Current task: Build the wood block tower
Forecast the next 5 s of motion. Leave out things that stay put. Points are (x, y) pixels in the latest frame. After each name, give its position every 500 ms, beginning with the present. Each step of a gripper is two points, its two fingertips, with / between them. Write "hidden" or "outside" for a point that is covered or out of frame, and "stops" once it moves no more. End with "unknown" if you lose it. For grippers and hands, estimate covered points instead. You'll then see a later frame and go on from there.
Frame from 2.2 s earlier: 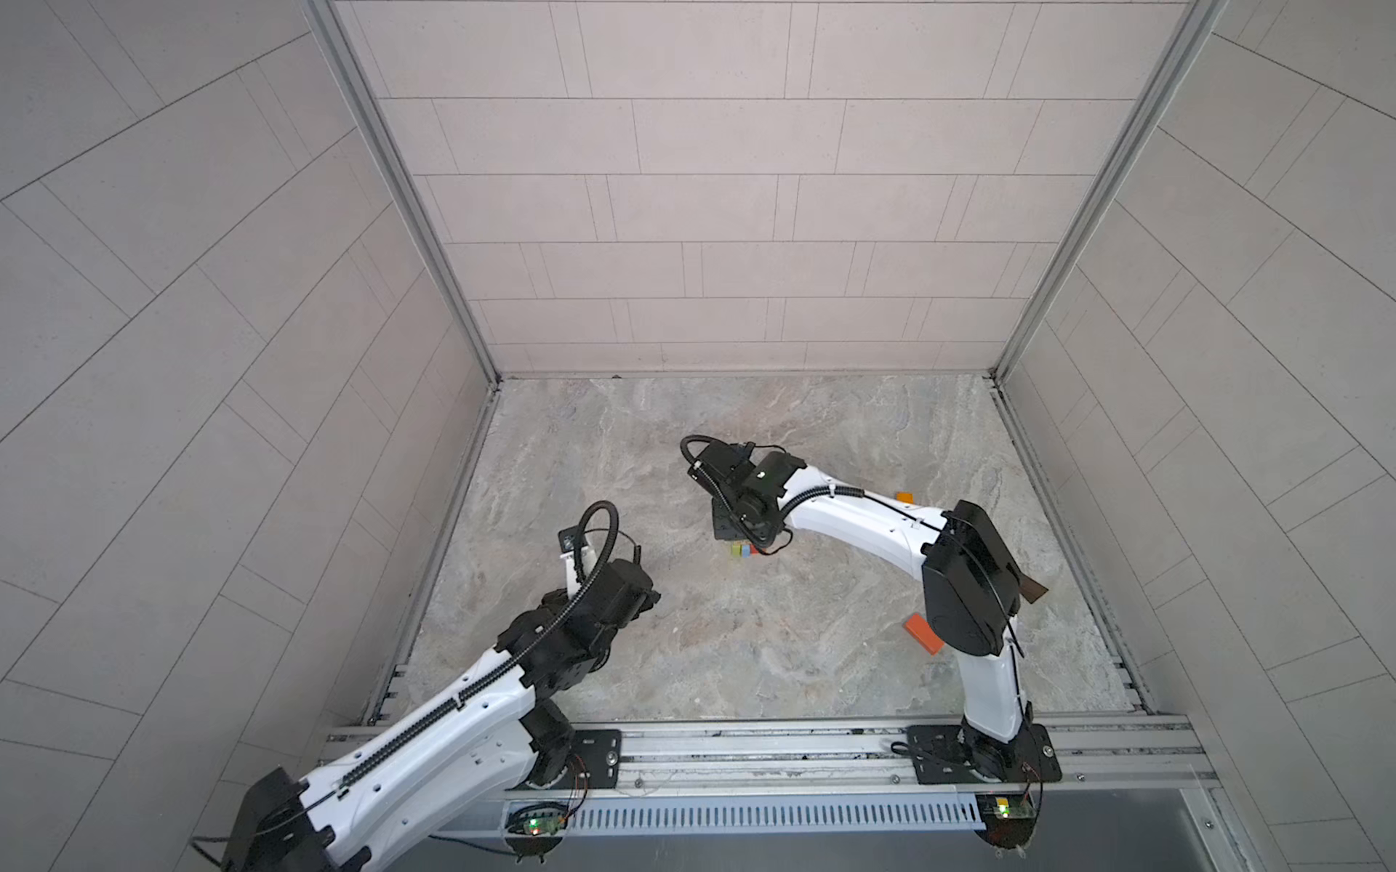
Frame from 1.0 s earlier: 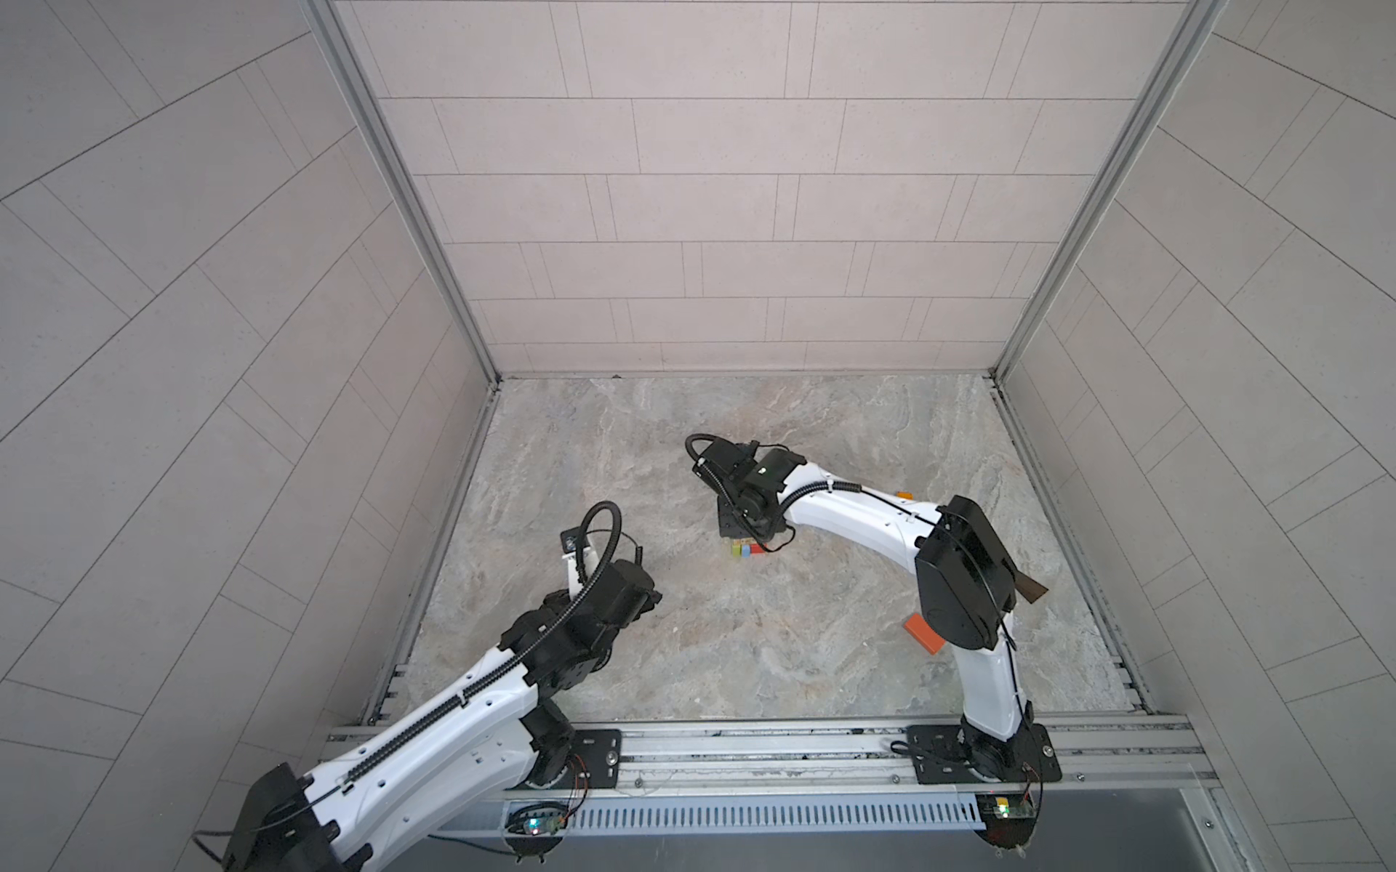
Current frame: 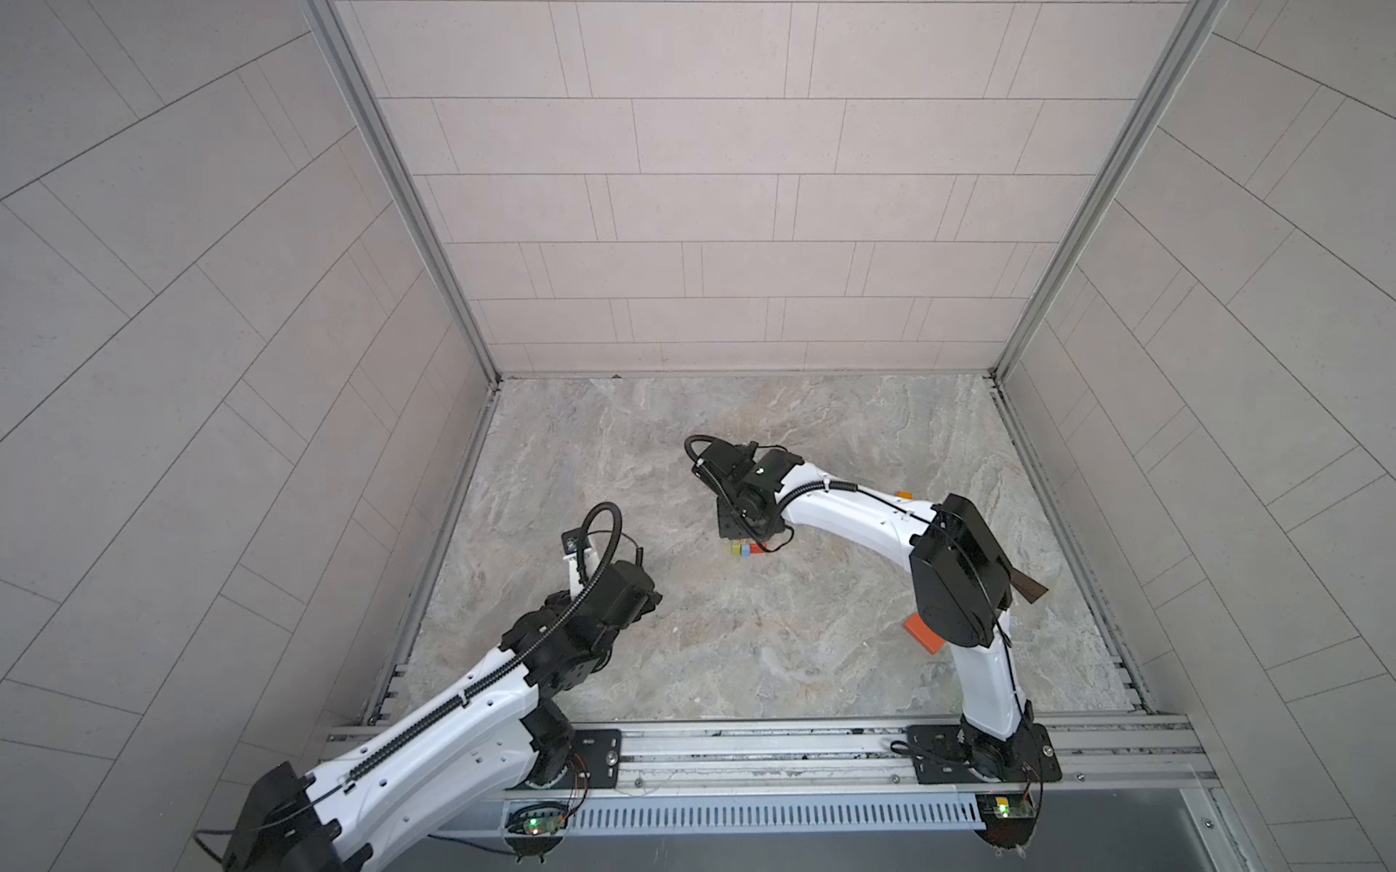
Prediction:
left gripper: (648, 584)/(657, 599) (641, 588)/(648, 605) (654, 571)/(658, 601) (688, 536)/(692, 569) (695, 524)/(700, 556) (692, 522)/(697, 553) (688, 519)/(694, 550) (682, 528)/(688, 558) (675, 541)/(681, 570) (670, 552)/(674, 580) (670, 552)/(674, 580)
right gripper: (731, 534)/(731, 504) (729, 536)/(729, 500) (772, 512)/(770, 475) (858, 508)/(860, 473) (883, 511)/(887, 477) (882, 511)/(887, 479) (881, 512)/(886, 481) (849, 518)/(851, 487) (804, 527)/(804, 495) (765, 534)/(763, 501) (761, 532)/(759, 499)

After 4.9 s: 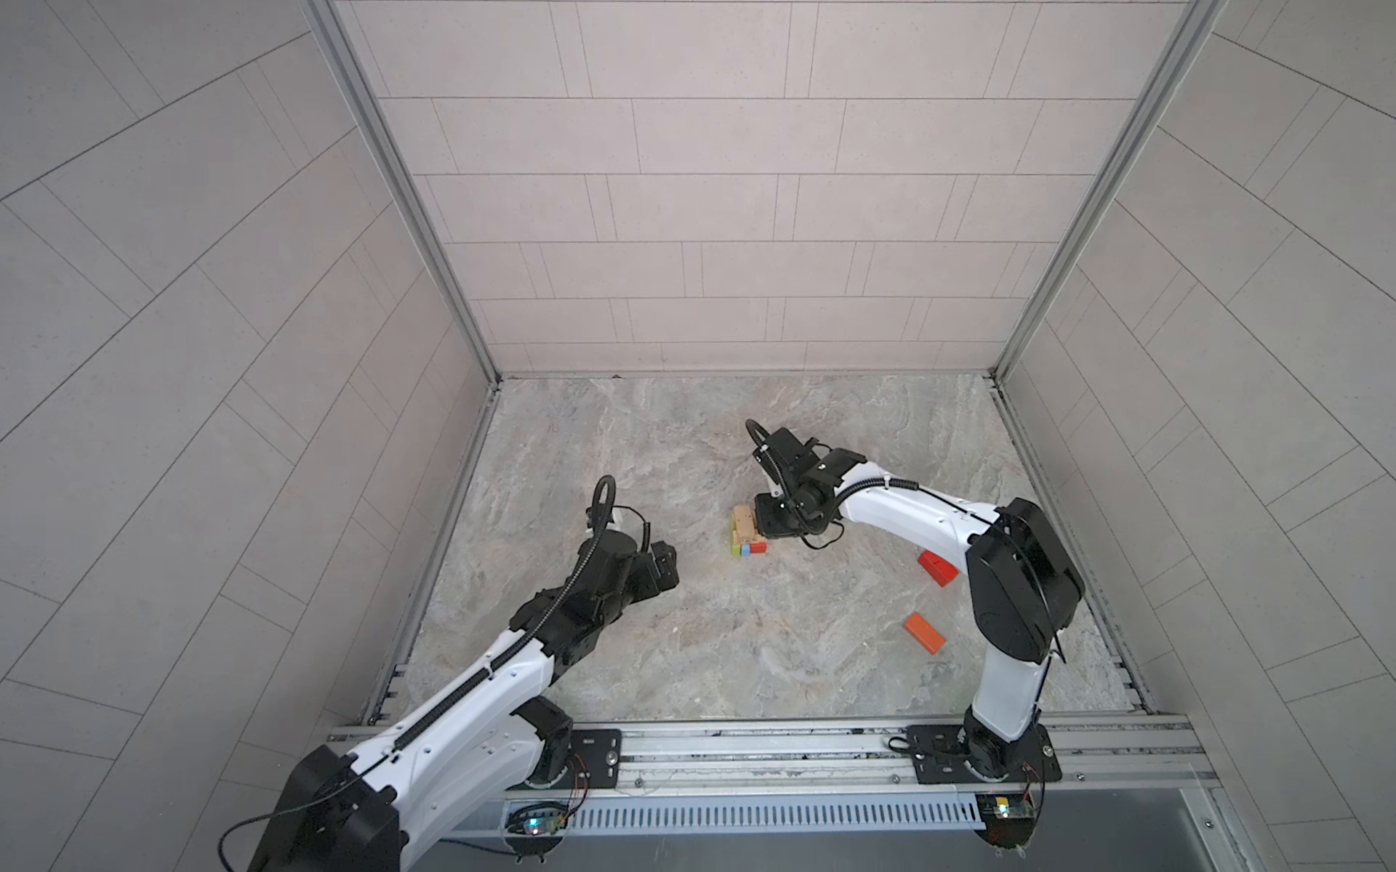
left gripper: (670, 552)/(674, 580) (670, 552)/(674, 580) (670, 552)/(674, 580) (670, 552)/(674, 580) (670, 552)/(674, 580) (670, 552)/(674, 580) (671, 552)/(675, 580) (674, 545)/(679, 576) (680, 537)/(684, 564) (696, 528)/(699, 552) (704, 529)/(706, 554)
right gripper: (761, 532)/(759, 499) (759, 530)/(757, 497) (759, 530)/(757, 497) (758, 530)/(757, 497) (757, 530)/(758, 497) (757, 530)/(759, 497) (758, 530)/(760, 494) (774, 522)/(774, 485) (786, 519)/(785, 484) (776, 528)/(774, 493) (780, 531)/(778, 498)

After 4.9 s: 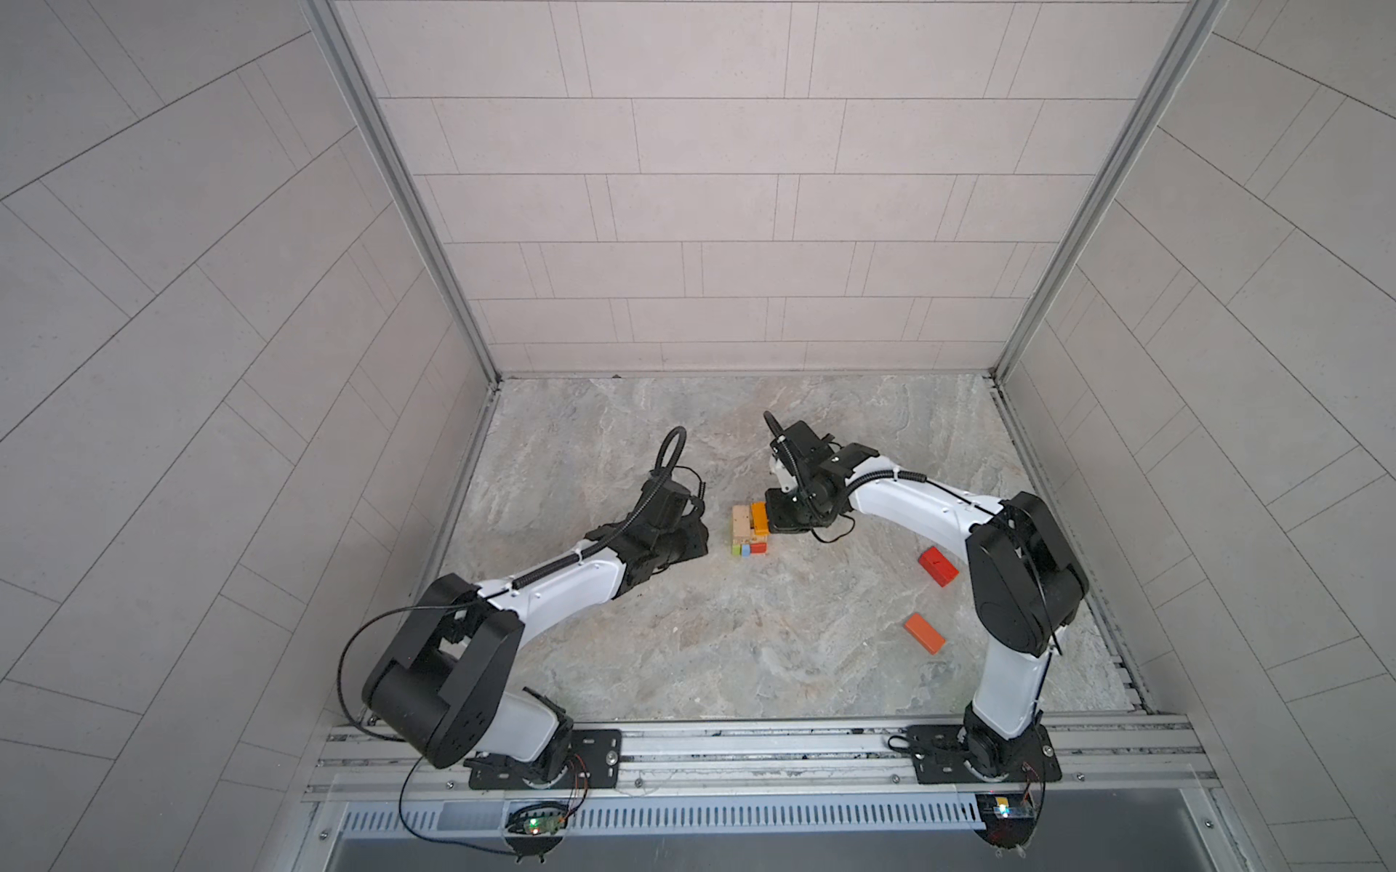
red-orange flat block: (923, 632) (923, 632) (923, 632) (923, 632) (923, 632) hidden (862, 610) hidden hidden (842, 608) (842, 608)
left gripper: (702, 528)/(705, 552) (711, 537)/(712, 565) (719, 546)/(719, 579) (717, 558)/(715, 593) (712, 568)/(710, 602) (713, 569)/(711, 604) (711, 569)/(710, 603) (704, 567)/(705, 602) (702, 569)/(705, 604) (707, 560)/(707, 595) (710, 560)/(710, 596)
right gripper: (772, 528)/(770, 495) (812, 547)/(811, 513) (852, 566)/(852, 531) (888, 602)/(892, 567) (901, 628)/(911, 595) (877, 621)/(887, 591) (836, 610)/(841, 579) (821, 618)/(817, 583) (824, 621)/(816, 584) (899, 549)/(901, 512) (902, 553)/(905, 516)

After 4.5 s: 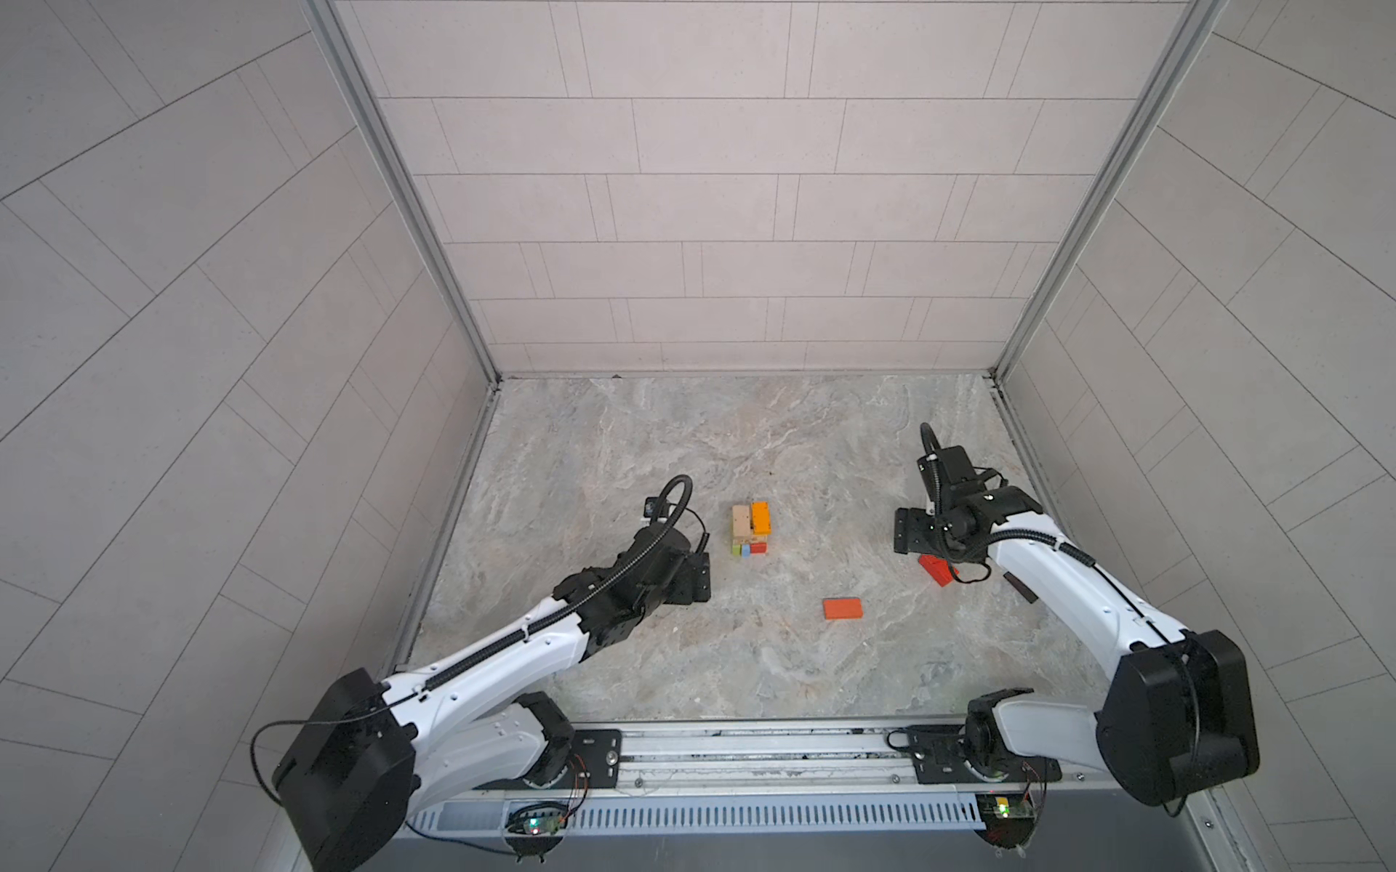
red block: (938, 567) (938, 567) (938, 567) (938, 567) (938, 567) (932, 562) (928, 559) (928, 558) (916, 542) (899, 521) hidden
right gripper: (899, 549)/(901, 512) (902, 553)/(905, 516) (905, 556)/(910, 519) (918, 549)/(925, 514) (912, 560)/(929, 532) (910, 546)/(932, 521) (908, 542)/(928, 515) (911, 545)/(926, 518) (901, 537)/(913, 508) (865, 517)/(875, 484) (790, 494)/(792, 461)

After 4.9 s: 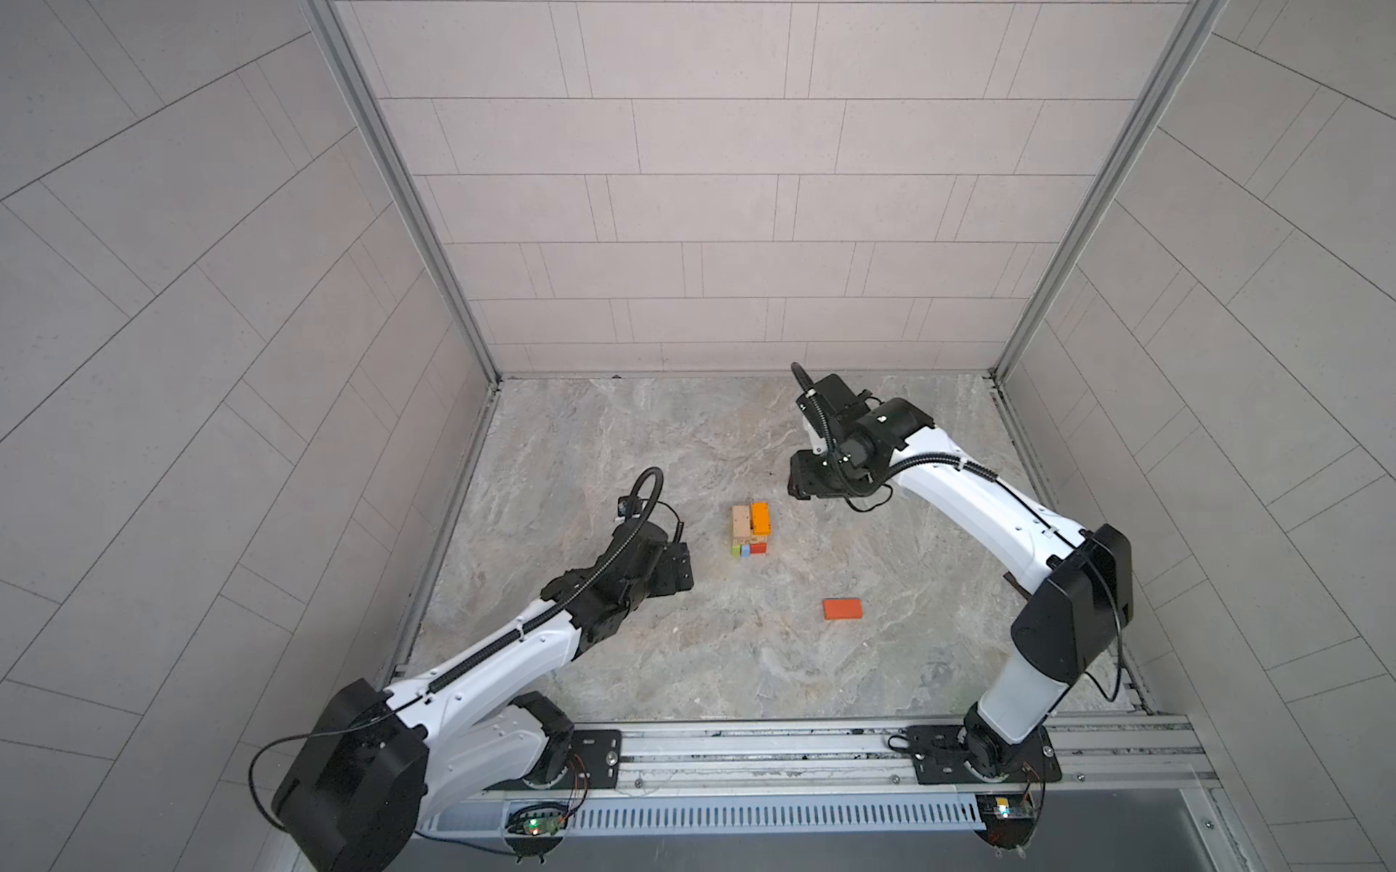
left gripper: (685, 552)/(689, 584) (684, 554)/(689, 588) (683, 557)/(688, 592) (683, 560)/(687, 595) (684, 562)/(689, 595) (685, 562)/(689, 595) (683, 562)/(687, 596) (681, 562)/(685, 597) (678, 562)/(683, 597) (695, 573)/(697, 607) (711, 582)/(711, 617)
right gripper: (794, 493)/(796, 460) (775, 501)/(776, 467) (756, 509)/(755, 475) (737, 517)/(735, 482) (739, 520)/(737, 484) (738, 523)/(736, 486) (746, 522)/(742, 485) (757, 520)/(750, 483) (768, 519)/(759, 482) (796, 565)/(789, 528) (823, 608)/(818, 572)

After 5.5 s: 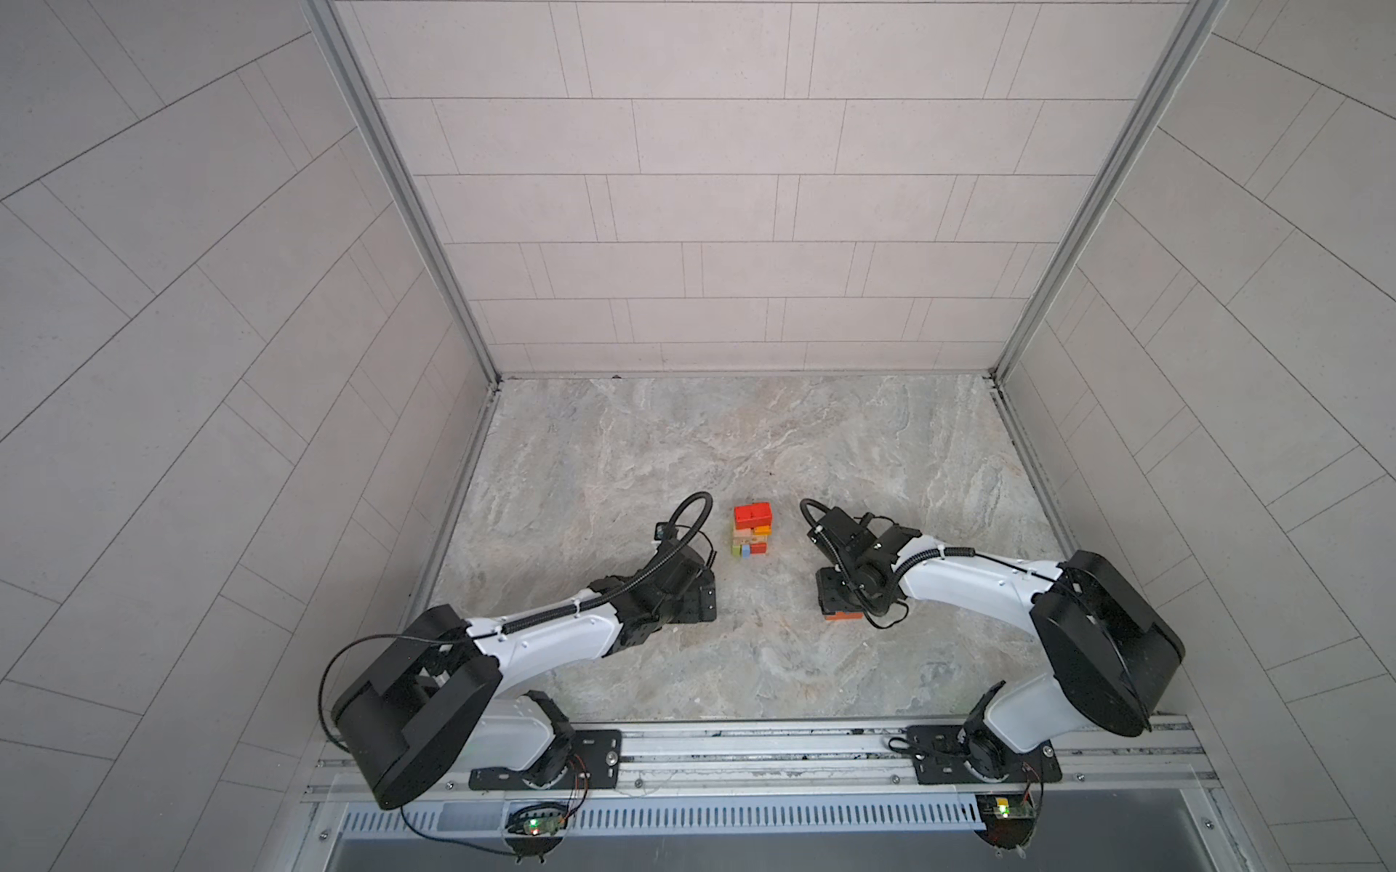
red-orange flat block: (842, 608) (838, 597) (812, 555) (781, 533) (755, 514) stops
left gripper: (713, 582)/(713, 617) (709, 576)/(711, 610) (700, 557)/(703, 592) (694, 543)/(698, 576) (689, 531)/(694, 563) (689, 536)/(694, 569) (689, 536)/(694, 569) (689, 536)/(694, 569) (689, 536)/(694, 569) (701, 529)/(703, 564) (716, 526)/(715, 563)
right gripper: (824, 610)/(822, 578) (820, 597)/(820, 565) (792, 550)/(794, 518) (762, 528)/(761, 495) (735, 508)/(732, 475) (733, 507)/(729, 475) (733, 504)/(731, 471) (733, 504)/(730, 471) (735, 506)/(729, 469) (783, 493)/(782, 456) (845, 486)/(852, 450)

